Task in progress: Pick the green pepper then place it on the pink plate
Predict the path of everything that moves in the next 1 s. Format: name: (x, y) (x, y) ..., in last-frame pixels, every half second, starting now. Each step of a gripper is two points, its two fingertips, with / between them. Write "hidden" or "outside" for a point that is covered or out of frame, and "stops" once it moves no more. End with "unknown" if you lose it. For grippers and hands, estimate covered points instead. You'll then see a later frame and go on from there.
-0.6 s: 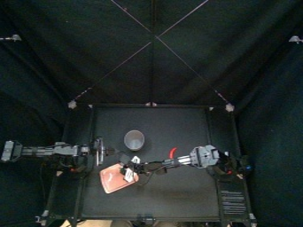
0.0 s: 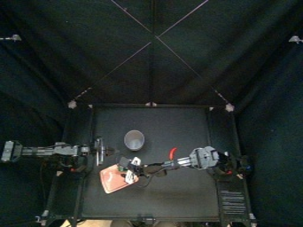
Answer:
green pepper: (124, 169) (126, 175) (126, 175)
right gripper: (121, 175)/(126, 165) (126, 175)/(133, 165) (139, 183)/(138, 172)

